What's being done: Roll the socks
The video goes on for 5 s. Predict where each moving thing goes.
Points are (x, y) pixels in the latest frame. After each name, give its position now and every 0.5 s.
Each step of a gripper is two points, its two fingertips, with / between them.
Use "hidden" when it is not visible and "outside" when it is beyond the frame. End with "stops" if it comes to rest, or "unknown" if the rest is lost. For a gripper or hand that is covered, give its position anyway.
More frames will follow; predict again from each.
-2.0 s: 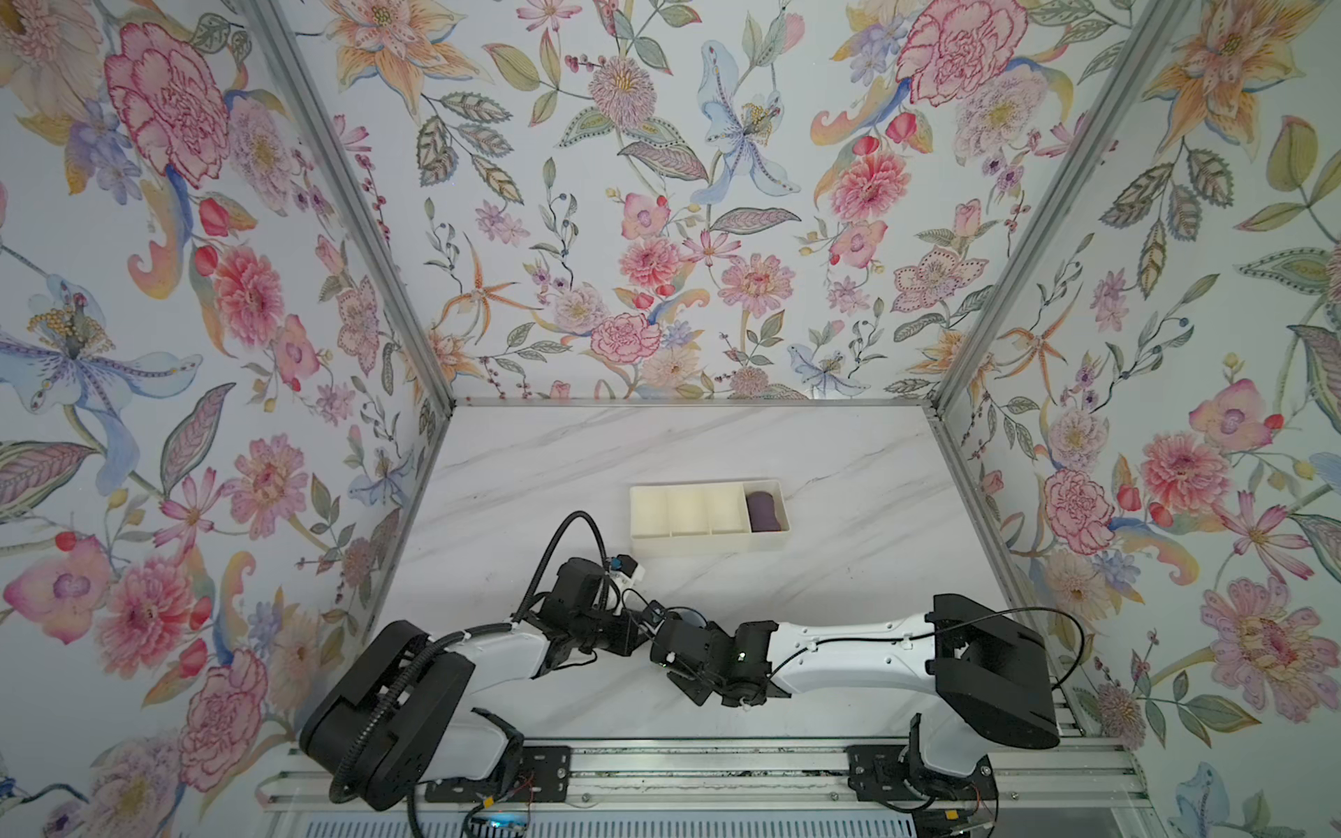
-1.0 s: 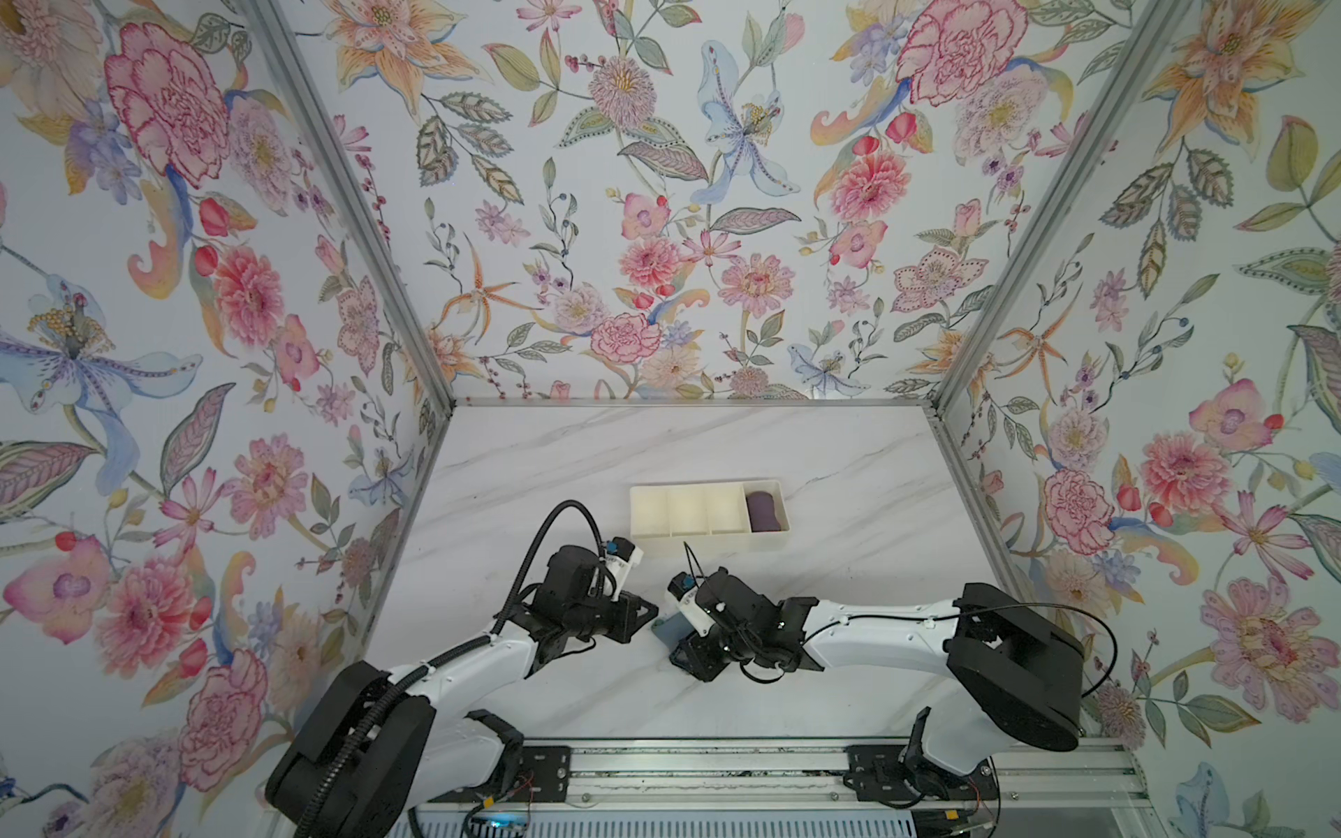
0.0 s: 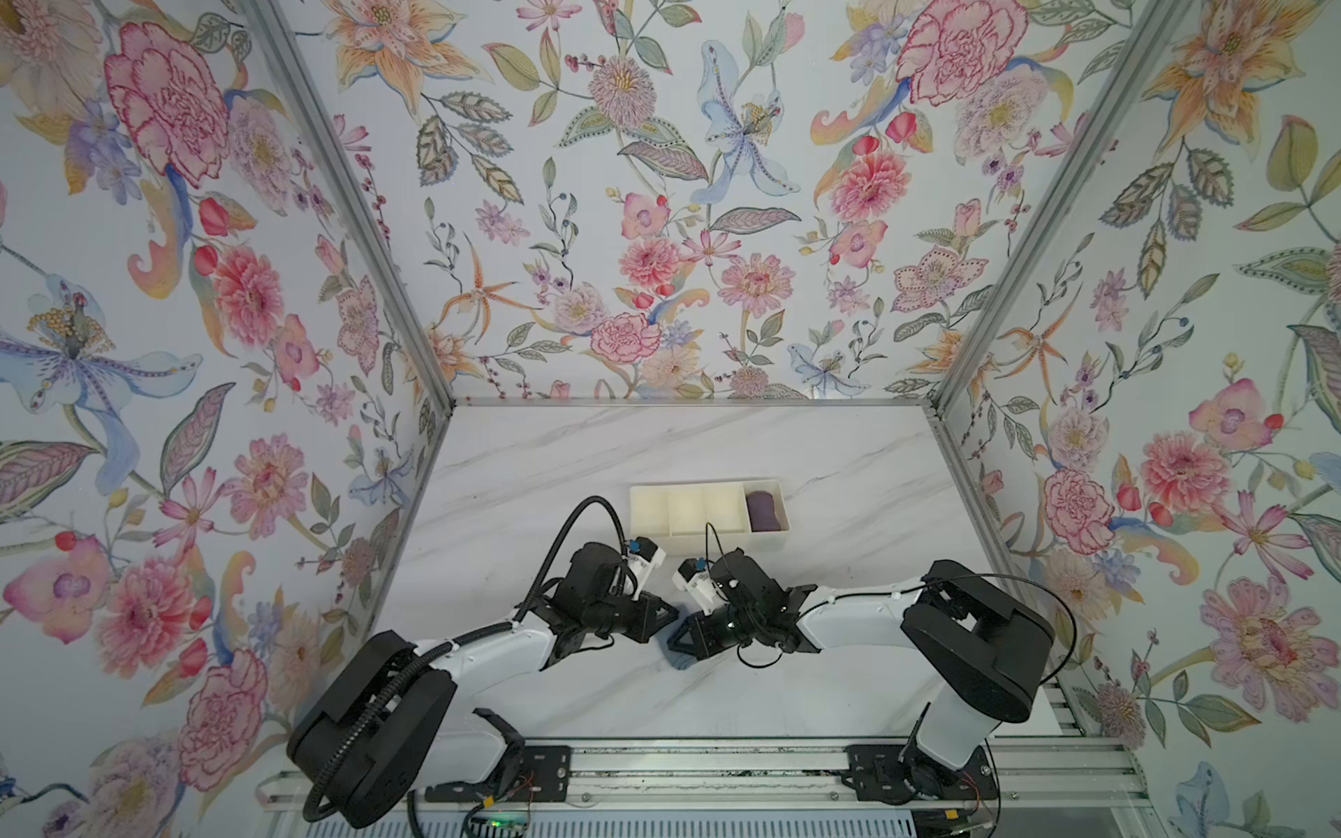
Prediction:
robot's right gripper: (671, 645)/(674, 644) (672, 635)/(675, 635) (675, 635)/(680, 633) (688, 631)/(695, 628) (711, 609)/(722, 608) (705, 619)/(717, 619) (700, 618)/(712, 619) (690, 616)/(701, 617) (689, 616)/(695, 618) stops

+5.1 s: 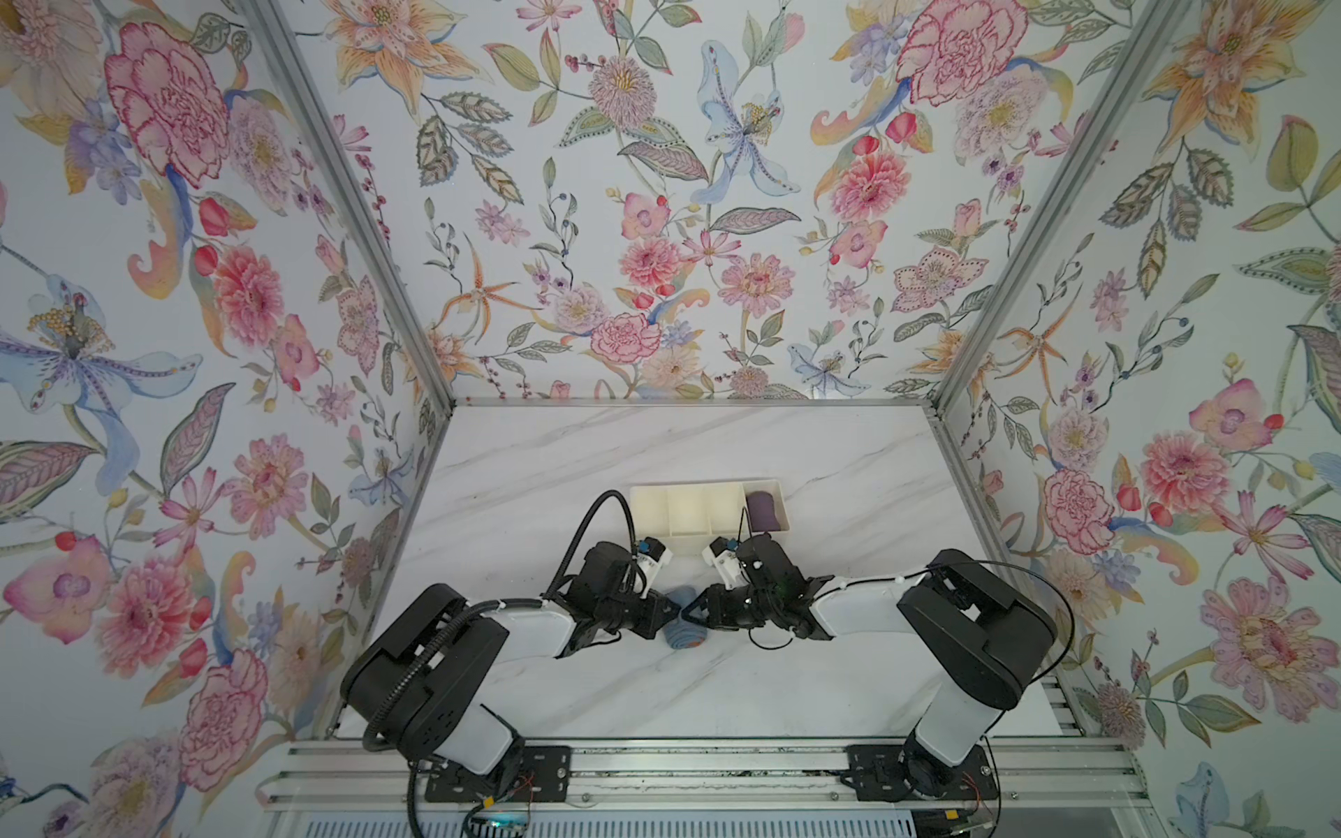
blue rolled socks: (683, 616) (685, 585) (711, 520) (719, 507) (721, 503) (731, 507) (727, 505) stops
robot's left gripper: (679, 611)/(680, 611) (654, 549)/(654, 549) (643, 550)/(643, 550) (636, 548)/(637, 549) (631, 550)/(632, 550) (628, 550)/(629, 550) (626, 551)/(626, 551) (624, 551)/(625, 551) stops
robot's right gripper: (682, 616)/(688, 616) (688, 580)/(693, 579) (716, 506)/(721, 506) (722, 503)/(728, 505) (726, 501)/(732, 502) (736, 505)/(742, 507) (722, 502)/(729, 502) (716, 503)/(723, 502) stops

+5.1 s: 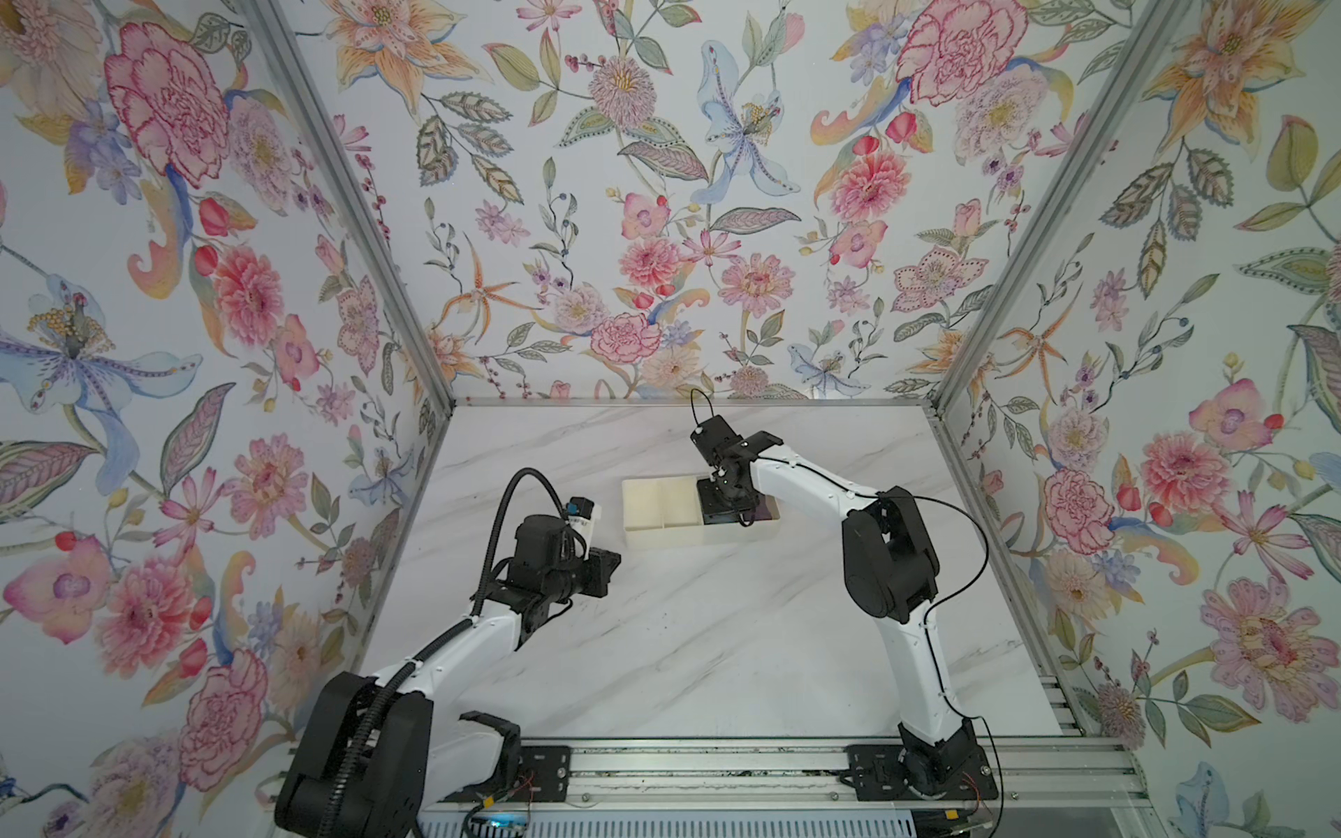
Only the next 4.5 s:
robot's left gripper: (617, 558)/(619, 559) (613, 557)/(618, 558) (600, 551)/(606, 552) (582, 548)/(592, 548) (542, 532)/(570, 531) (468, 541)/(527, 527) (468, 535)/(524, 524) stops
robot's right gripper: (711, 509)/(726, 506) (713, 501)/(733, 497) (762, 487)/(786, 486) (886, 525)/(916, 533) (899, 515)/(929, 523) (868, 513)/(921, 520) stops

